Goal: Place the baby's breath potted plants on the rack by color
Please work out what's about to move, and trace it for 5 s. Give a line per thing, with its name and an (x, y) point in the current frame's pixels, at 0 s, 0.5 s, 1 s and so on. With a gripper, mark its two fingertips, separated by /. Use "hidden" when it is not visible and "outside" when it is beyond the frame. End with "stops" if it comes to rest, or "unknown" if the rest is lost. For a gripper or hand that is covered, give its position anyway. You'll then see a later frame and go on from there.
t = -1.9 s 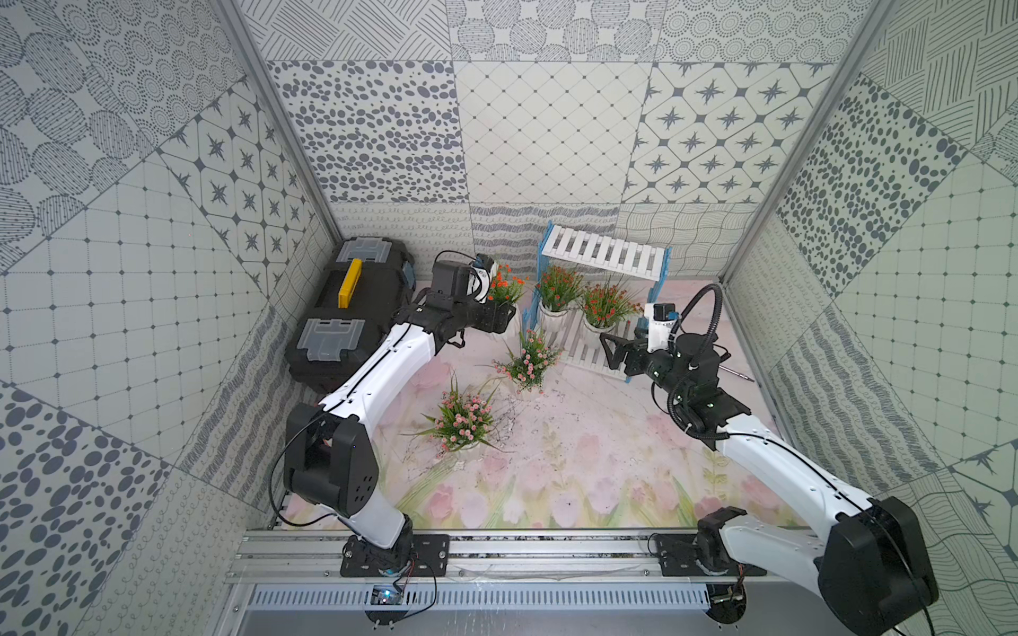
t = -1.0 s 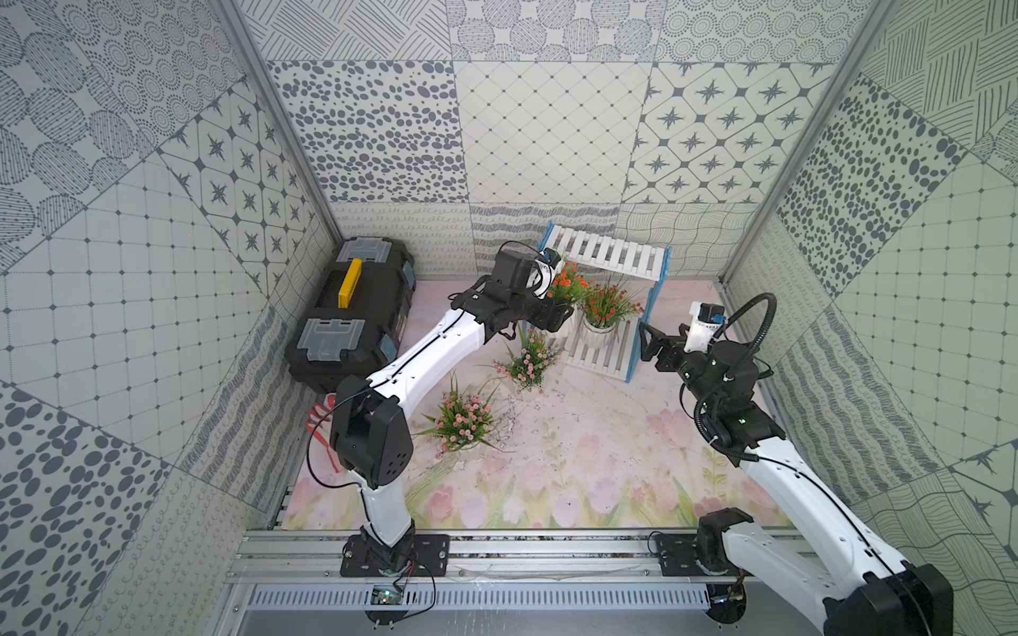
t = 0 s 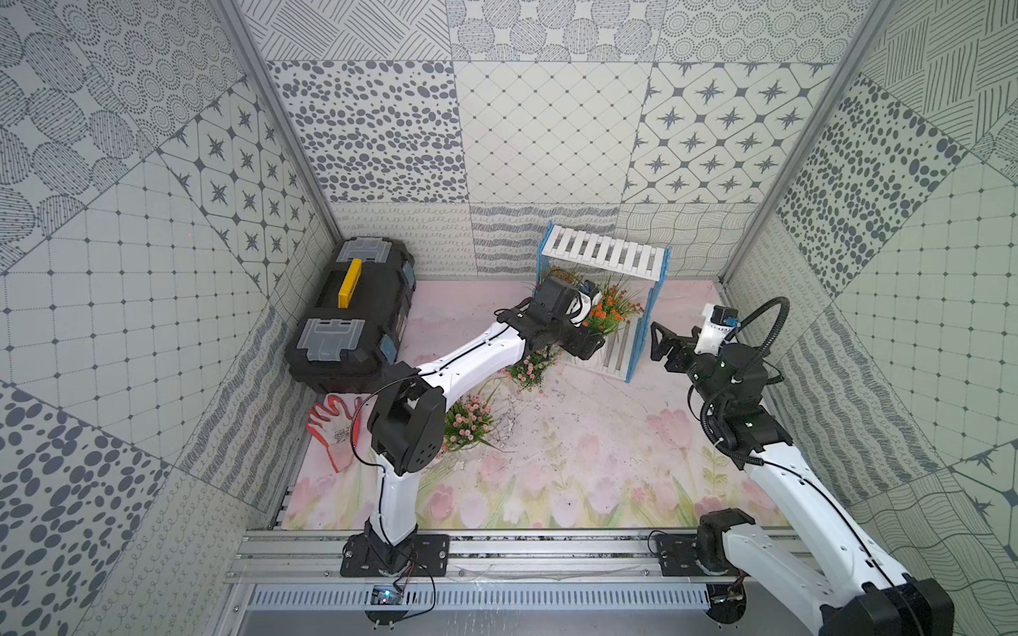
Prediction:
robot's left gripper: (578, 325)/(604, 342) (571, 334)/(597, 350) (564, 330)/(592, 344) (562, 324)/(590, 337) (566, 322)/(593, 334) (569, 325)/(597, 337) (569, 324)/(599, 337) (568, 316)/(601, 331) (522, 287)/(559, 295) (461, 308)/(496, 298) (461, 319)/(494, 306)
robot's right gripper: (654, 324)/(692, 329) (654, 324)/(692, 329) (650, 328)/(688, 332) (646, 332)/(683, 335) (645, 333)/(681, 336) (645, 333)/(681, 336) (643, 335)/(679, 338) (639, 339)/(675, 341) (581, 365)/(613, 351) (532, 422)/(558, 400) (513, 390)/(542, 372)

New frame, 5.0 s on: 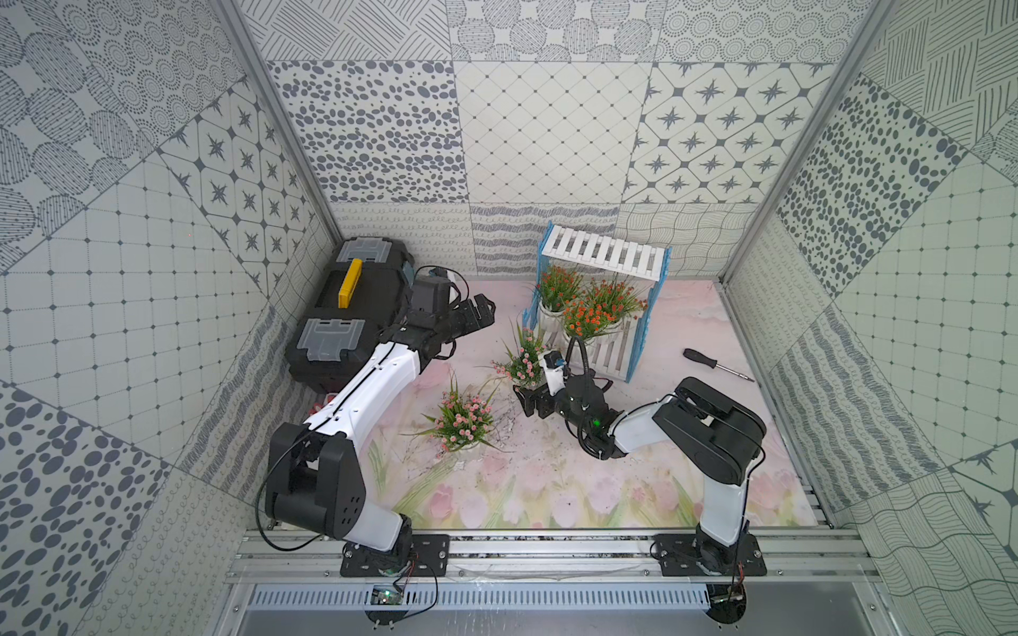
pink-flowered potted plant: (527, 364) (521, 361) (518, 358) (517, 356) (515, 356) (514, 356) (514, 356) (523, 352) (539, 323) (566, 256) (565, 234)
robot's right gripper: (513, 388)/(541, 371) (505, 372)/(534, 356) (500, 368)/(529, 353) (502, 363)/(529, 350) (500, 367)/(529, 352) (499, 365)/(528, 351) (500, 365)/(528, 352) (511, 370)/(539, 355) (516, 340)/(547, 322) (544, 262)/(578, 249) (546, 240)/(578, 228)

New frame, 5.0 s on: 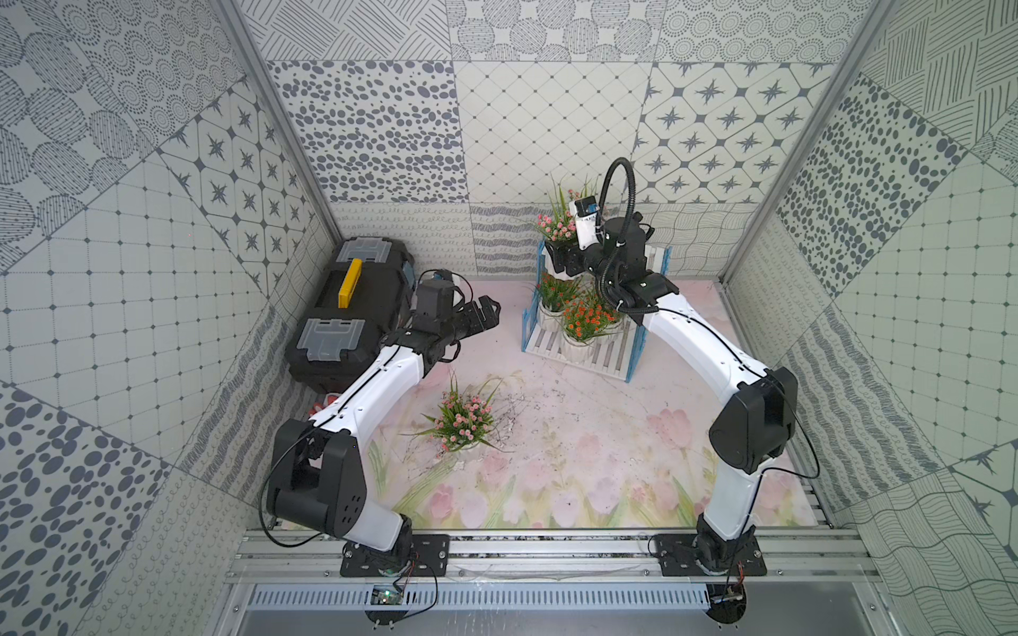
pink-flowered potted plant: (565, 235) (572, 213) (570, 207) (570, 202) (571, 197) (572, 203) stops
robot's right gripper: (546, 241)/(578, 228) (553, 213)/(586, 201) (549, 208)/(580, 196) (550, 210)/(580, 199) (554, 194)/(585, 182) (554, 208)/(584, 197) (553, 212)/(583, 202) (550, 209)/(583, 196) (553, 206)/(585, 193) (552, 195)/(584, 180) (574, 156)/(613, 135)

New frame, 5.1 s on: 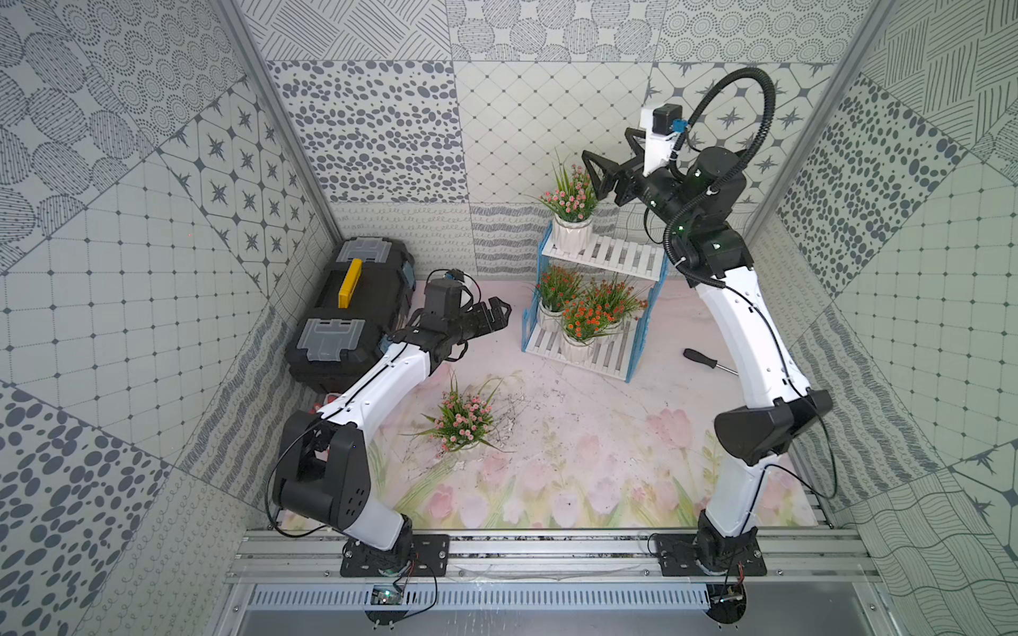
pink-flowered potted plant: (463, 420) (463, 420) (463, 420) (463, 420) (463, 420) (462, 420) (460, 422) (458, 422) (459, 418) (473, 410) (508, 363)
robot's left gripper: (479, 320)/(510, 309) (457, 315)/(488, 300) (443, 335)/(474, 317) (440, 348)/(470, 328) (439, 347)/(469, 327) (439, 346)/(469, 326) stops
robot's right gripper: (585, 154)/(625, 133) (571, 331)/(598, 305) (528, 457)/(547, 423) (489, 471)/(505, 433) (469, 456)/(488, 417) (460, 453)/(479, 415) (450, 452)/(468, 415) (444, 447)/(462, 410) (443, 441)/(459, 409) (457, 435)/(474, 403) (492, 368)/(517, 340)

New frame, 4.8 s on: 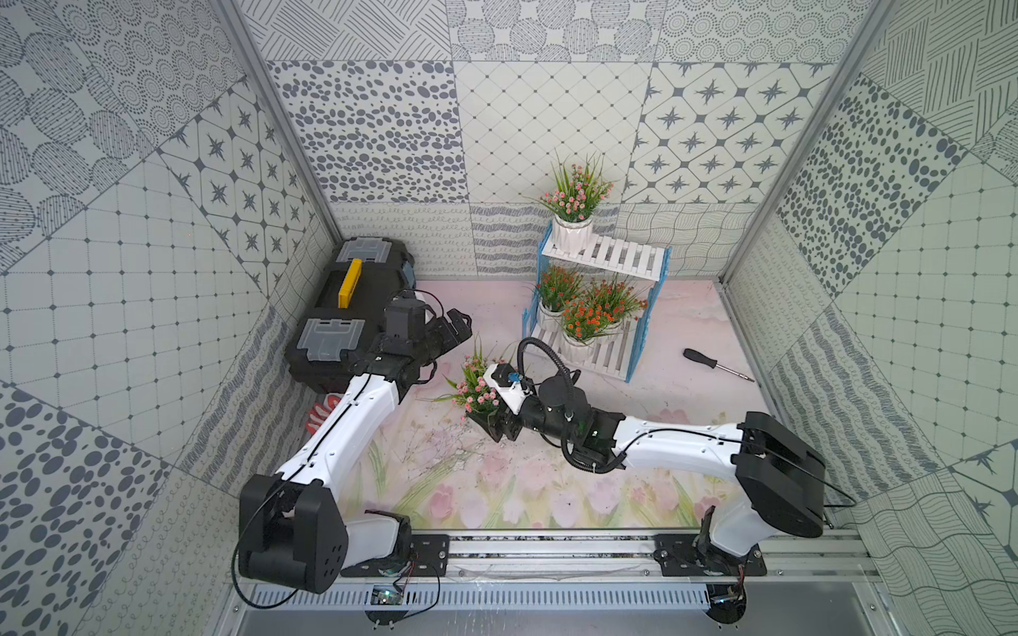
pink-flowered potted plant: (482, 394) (537, 327) (587, 263) (620, 224) (634, 218) stops
robot's right gripper: (468, 411)/(489, 378) (516, 326)/(544, 303) (564, 268)/(597, 252) (599, 227)/(633, 217) (615, 223)/(648, 217) (617, 223)/(650, 217) (617, 225)/(649, 219) (614, 225)/(652, 218) (615, 224)/(653, 217) (620, 226)/(659, 217) (637, 262)/(678, 253)

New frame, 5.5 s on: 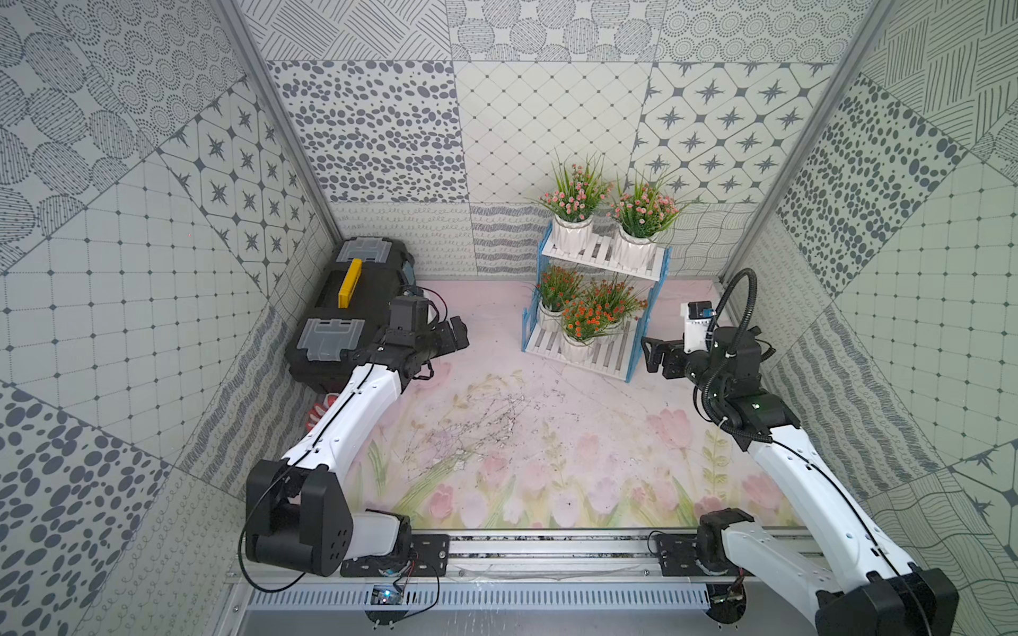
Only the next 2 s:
robot's left gripper: (429, 340)/(465, 328) (410, 379)/(447, 377) (400, 385)/(437, 383) (397, 375)/(434, 371) (397, 375)/(434, 371)
robot's right gripper: (642, 340)/(681, 336) (649, 357)/(687, 357) (655, 370)/(691, 373) (645, 355)/(681, 355) (646, 358)/(681, 357)

